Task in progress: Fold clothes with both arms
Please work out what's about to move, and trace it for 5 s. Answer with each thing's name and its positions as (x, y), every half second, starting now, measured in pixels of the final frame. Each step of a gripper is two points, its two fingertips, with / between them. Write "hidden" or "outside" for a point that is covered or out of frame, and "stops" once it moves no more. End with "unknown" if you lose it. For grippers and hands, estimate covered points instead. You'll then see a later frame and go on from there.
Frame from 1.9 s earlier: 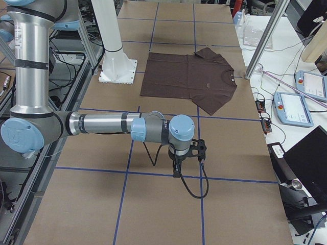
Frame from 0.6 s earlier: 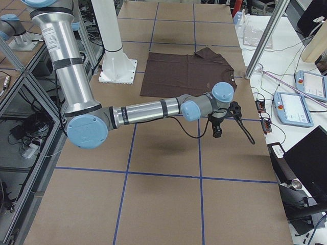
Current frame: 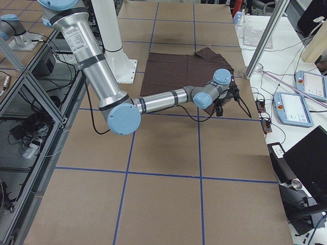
robot's left gripper: outside outside outside outside outside outside outside outside outside outside (209, 0)/(207, 4)
robot's right gripper: (215, 103)/(218, 115) (211, 104)/(214, 115) (209, 107)/(212, 118) (211, 107)/(213, 117) (211, 110)/(212, 115) (212, 111)/(212, 112) (215, 103)/(215, 103) (218, 89)/(218, 89) (214, 83)/(214, 84) (212, 80)/(213, 83) (211, 76)/(213, 85)

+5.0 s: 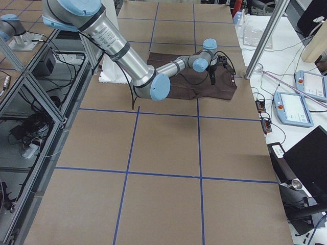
robot's left gripper: (209, 1)/(207, 4) (210, 23)/(210, 27) (208, 38)/(209, 42) (206, 43)/(207, 49) (207, 45)/(208, 50) (207, 46)/(208, 51) (207, 47)/(208, 51) (207, 48)/(208, 51) (208, 50)/(208, 50) (212, 51)/(212, 51) (211, 56)/(211, 56)
robot's right gripper: (211, 76)/(213, 85) (207, 79)/(207, 88) (204, 81)/(205, 91) stops

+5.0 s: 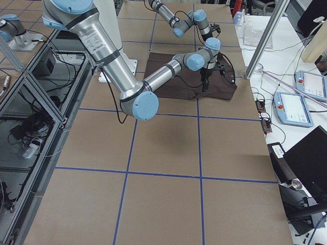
robot's left gripper: (211, 56)/(211, 56) (207, 65)/(208, 65) (206, 63)/(208, 66) (195, 51)/(196, 55) (190, 44)/(191, 49) (190, 44)/(191, 49) (190, 44)/(191, 49) (190, 44)/(191, 49) (190, 44)/(191, 49) (180, 43)/(182, 47) (160, 48)/(164, 52)
robot's right gripper: (202, 82)/(203, 92) (202, 82)/(203, 92) (200, 83)/(201, 93) (181, 88)/(179, 98) (153, 86)/(150, 96) (145, 88)/(141, 97) (143, 90)/(140, 99) (142, 94)/(140, 97) (141, 94)/(141, 94) (142, 91)/(142, 92) (143, 89)/(143, 90)

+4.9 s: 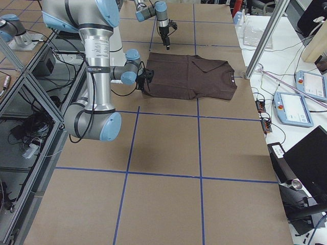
dark brown T-shirt: (188, 77) (188, 77) (188, 77) (188, 77) (188, 76) (184, 76) (178, 76) (174, 76) (176, 76) (181, 77) (186, 77)
robot's left gripper: (165, 46)/(168, 50) (153, 51)/(156, 55) (150, 51)/(153, 56) (150, 51)/(152, 56) (151, 54)/(151, 55) (150, 51)/(150, 52) (147, 48)/(147, 49) (134, 44)/(134, 44) (140, 42)/(140, 42) (164, 40)/(164, 40) (186, 40)/(186, 40)
robot's right gripper: (143, 90)/(143, 90) (144, 89)/(144, 89) (145, 88)/(145, 88) (145, 88)/(145, 88) (145, 87)/(145, 87) (145, 87)/(145, 87) (137, 87)/(137, 87) (125, 84)/(125, 84) (138, 77)/(138, 78) (163, 82)/(163, 82) (184, 85)/(184, 86)

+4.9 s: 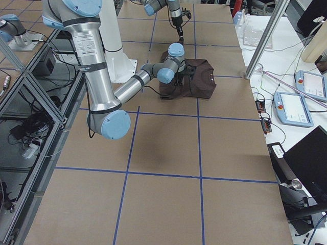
dark brown T-shirt: (186, 77) (188, 77) (190, 76) (192, 76) stops
robot's left gripper: (181, 40)/(181, 41) (197, 44)/(197, 44) (201, 48)/(201, 48) (204, 51)/(204, 51) (205, 52)/(205, 53) (205, 53)/(205, 53) (205, 51)/(206, 54) (203, 47)/(205, 51) (201, 44)/(203, 47) stops
robot's right gripper: (180, 85)/(180, 85) (195, 87)/(195, 87) (206, 88)/(206, 88) (212, 91)/(212, 91) (215, 91)/(215, 91) (215, 91)/(215, 91) (214, 91)/(213, 95) (206, 87)/(203, 98) (185, 87)/(183, 99) (178, 91)/(176, 102) (176, 92)/(175, 100)

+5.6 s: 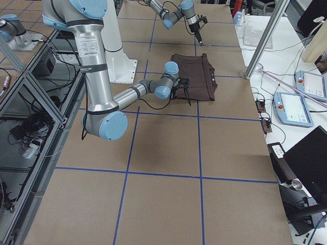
dark brown T-shirt: (193, 78) (179, 86) (171, 90) (163, 92) (160, 93) (160, 93) (160, 93) (161, 93) (163, 91) (170, 85) (181, 78)
robot's left gripper: (200, 43)/(202, 46) (200, 43)/(202, 46) (199, 42)/(201, 45) (192, 45)/(194, 47) (173, 52)/(177, 55) (162, 58)/(166, 63) (161, 63)/(165, 67) (163, 66)/(163, 67) (165, 65)/(165, 65) (182, 58)/(182, 58) (201, 56)/(201, 57)
robot's right gripper: (173, 96)/(173, 96) (152, 99)/(152, 99) (128, 97)/(128, 98) (140, 86)/(141, 95) (158, 87)/(162, 97) (165, 85)/(170, 95) (168, 83)/(172, 93) (169, 83)/(173, 94) stops

